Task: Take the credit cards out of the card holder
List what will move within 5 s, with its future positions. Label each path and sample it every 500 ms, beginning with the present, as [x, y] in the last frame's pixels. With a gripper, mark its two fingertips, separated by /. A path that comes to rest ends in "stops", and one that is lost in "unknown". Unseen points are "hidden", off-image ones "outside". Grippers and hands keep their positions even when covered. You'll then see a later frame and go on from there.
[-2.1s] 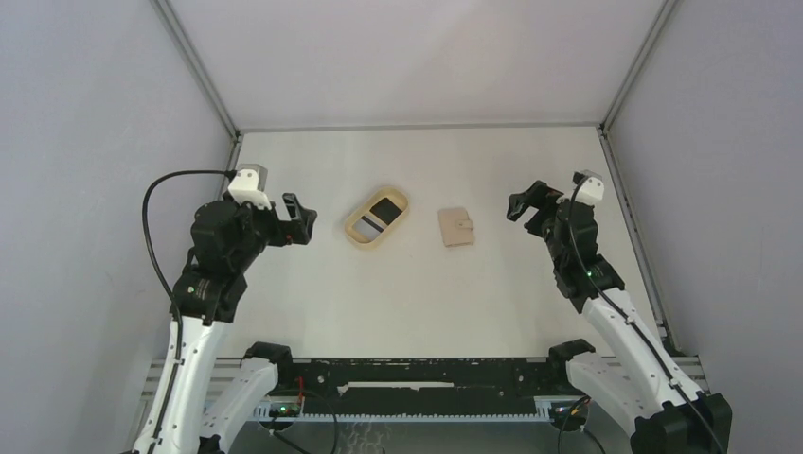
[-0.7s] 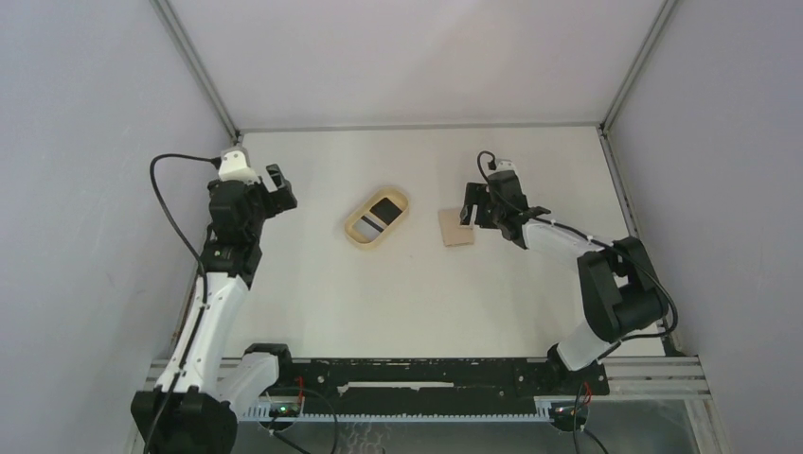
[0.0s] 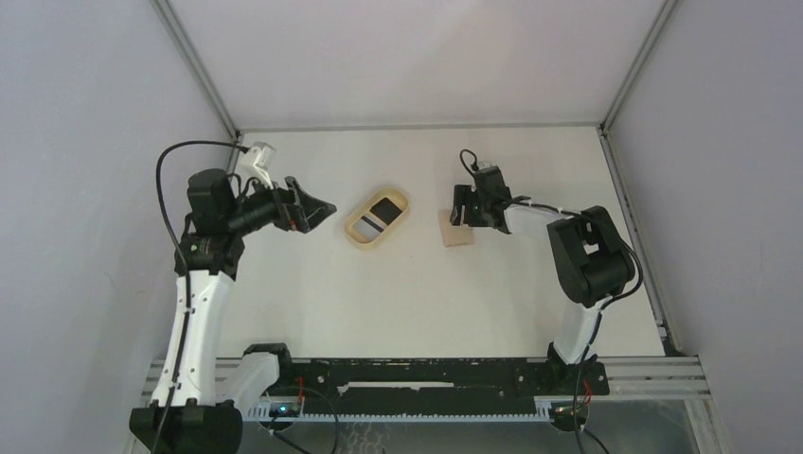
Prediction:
tan card holder: [455, 226] [450, 243] [444, 263] [440, 276] [433, 277] [424, 275] [426, 267] [427, 260] stops
robot's left gripper: [310, 199]/[334, 206] [301, 213]/[328, 220] [322, 252]/[351, 253] [357, 274]/[385, 272] [374, 266]/[400, 263] [383, 264]/[405, 261] [398, 266]/[416, 264] [419, 265]/[421, 265] stops
robot's right gripper: [452, 219]/[475, 220] [454, 221]/[463, 221] [456, 240]/[456, 240] [449, 263]/[449, 263] [442, 264]/[442, 264] [428, 256]/[428, 256] [432, 248]/[432, 248] [433, 242]/[433, 242] [436, 239]/[451, 235] [430, 264]/[446, 256] [427, 260]/[441, 253]

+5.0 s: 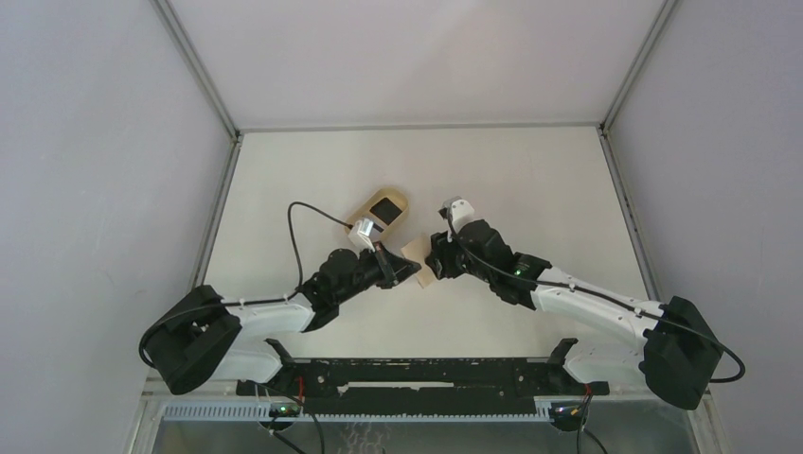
tan card holder: [424, 261] [424, 262] [424, 262] [425, 262] [427, 263] [429, 264] [433, 272] [436, 281] [440, 287] stops
robot's left gripper: [419, 264]/[419, 264] [419, 266]/[419, 266] [419, 267]/[419, 267] [418, 265]/[418, 265] [419, 266]/[419, 266] [423, 267]/[423, 267] [426, 269]/[426, 269] [424, 280]/[430, 280] [425, 279]/[436, 277] [415, 288]/[429, 285] [422, 282]/[434, 280]
robot's right gripper: [427, 260]/[441, 253] [423, 261]/[435, 255] [430, 258]/[430, 258] [444, 245]/[444, 245] [450, 248]/[461, 245] [445, 254]/[454, 251] [450, 251]/[450, 251] [457, 284]/[457, 284] stops

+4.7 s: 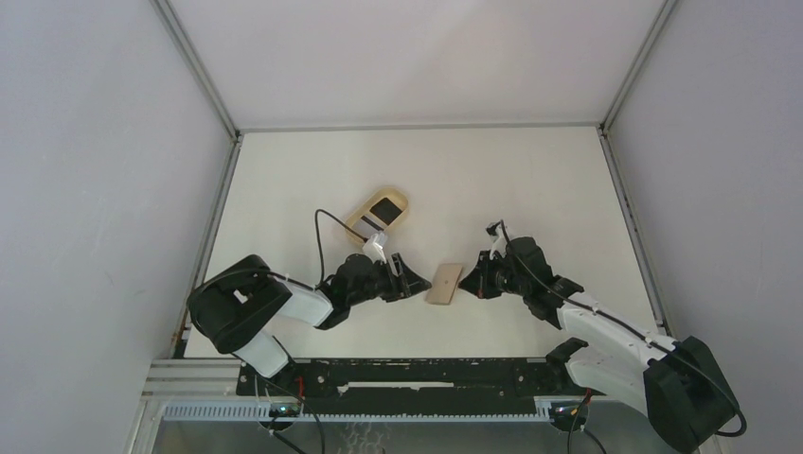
tan card holder: [444, 283] [445, 283] [448, 282] [447, 283] [445, 283] [443, 283] [441, 281] [438, 279] [430, 272] [430, 265] [429, 259]
robot's left gripper: [418, 286]/[431, 283] [422, 283]/[434, 280] [430, 281]/[441, 279] [433, 277]/[443, 275] [435, 278]/[446, 277] [426, 282]/[438, 282] [426, 286]/[426, 286] [422, 280]/[422, 280] [415, 274]/[415, 274] [421, 267]/[421, 267] [422, 261]/[422, 261]
robot's right gripper: [461, 284]/[461, 284] [462, 284]/[462, 284] [463, 280]/[463, 280] [463, 283]/[463, 283] [463, 283]/[463, 283] [463, 283]/[463, 283] [467, 284]/[467, 284] [467, 269]/[482, 267] [438, 261]/[450, 256] [428, 257]/[438, 254] [428, 256]/[436, 254]

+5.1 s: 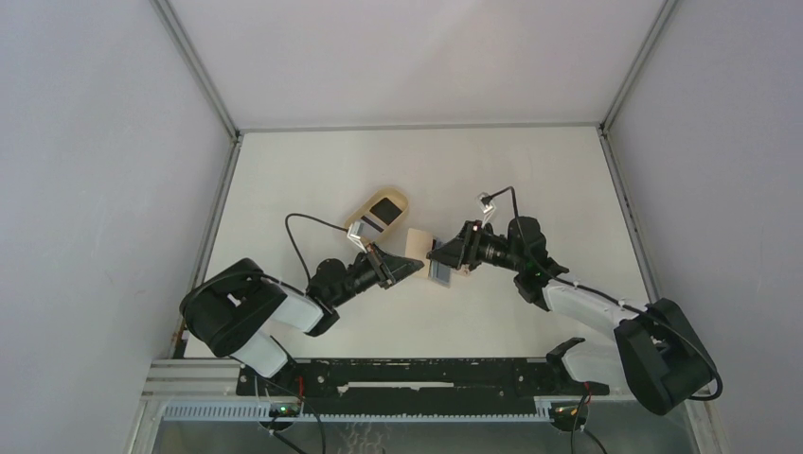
tan card holder: [429, 258] [429, 257] [428, 253] [427, 253] [427, 251] [427, 250] [430, 254] [429, 258] [426, 259] [422, 262] [415, 273]
black credit card: [423, 255] [422, 254] [420, 251] [420, 251] [421, 249] [422, 248] [425, 254] [428, 258] [432, 261] [437, 265] [446, 270]
robot's left gripper: [422, 261]/[422, 261] [422, 260]/[422, 260] [421, 257]/[421, 257] [420, 256]/[420, 256] [421, 256]/[421, 256] [421, 256]/[421, 256] [416, 256]/[419, 254] [412, 254]/[414, 252] [412, 255]/[412, 255] [404, 255]/[404, 255] [399, 265]/[399, 265]
robot's right gripper: [428, 254]/[435, 252] [427, 254]/[433, 253] [426, 254]/[432, 254] [424, 254]/[428, 253] [427, 248]/[429, 248] [429, 247]/[429, 247] [431, 252]/[431, 252] [433, 258]/[433, 258] [437, 258]/[437, 258] [448, 263]/[448, 263] [455, 270]/[455, 270]

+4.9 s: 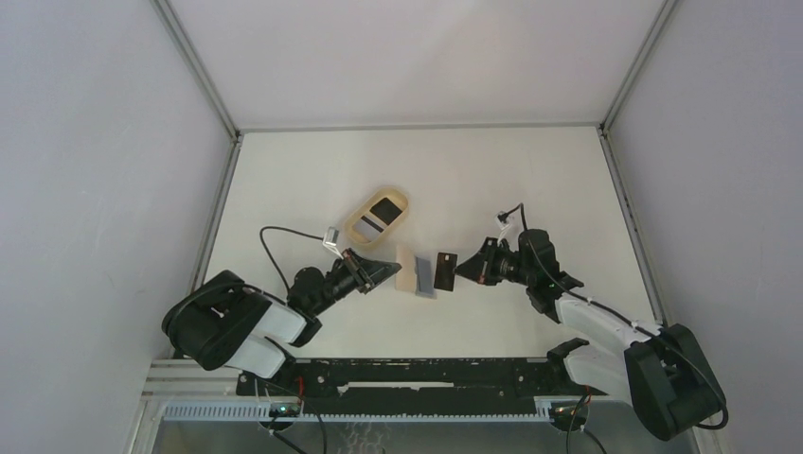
tan card holder: [415, 272] [415, 282] [413, 281] [414, 282] [409, 276] [408, 279] [407, 280] [402, 283] stops
black credit card: [445, 271] [447, 262] [411, 234] [377, 192] [387, 201] [392, 214] [416, 224] [418, 229] [412, 231] stops
oval wooden tray: [376, 217] [376, 217] [376, 217] [376, 217] [376, 217] [384, 222] [402, 229] stops
robot's left gripper: [400, 263]/[400, 263] [394, 273]/[394, 273] [391, 271]/[391, 271] [388, 278]/[388, 278] [381, 274]/[381, 274] [379, 280]/[379, 280] [378, 280]/[378, 280] [372, 283]/[372, 283] stops
robot's right gripper: [455, 269]/[455, 269] [457, 262]/[457, 262] [424, 235]/[424, 235] [386, 187]/[386, 187] [393, 195]/[393, 195] [399, 206]/[399, 206] [428, 224]/[428, 224] [429, 218]/[435, 217] [405, 231]/[416, 226] [409, 279]/[420, 278] [407, 278]/[419, 277]

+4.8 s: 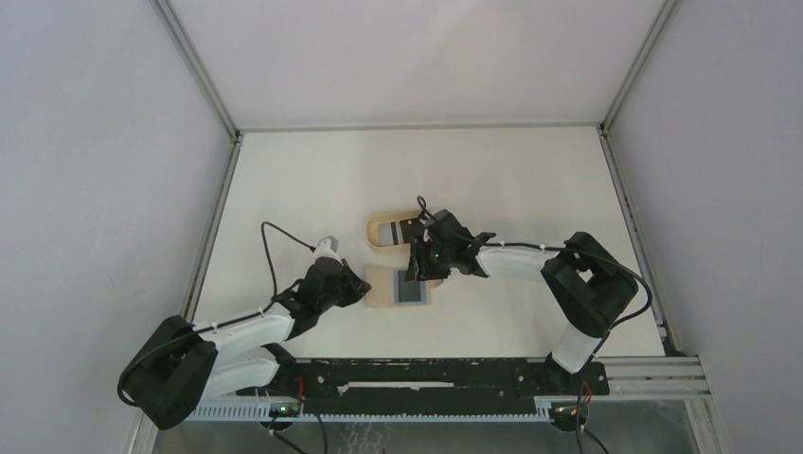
robot's right gripper: [407, 279]/[418, 278] [410, 279]/[423, 277] [396, 279]/[408, 278] [382, 281]/[393, 279] [405, 284]/[417, 283] [409, 286]/[422, 284] [404, 288]/[417, 286] [387, 282]/[398, 280] [380, 282]/[392, 280] [386, 289]/[399, 287] [388, 285]/[400, 285]

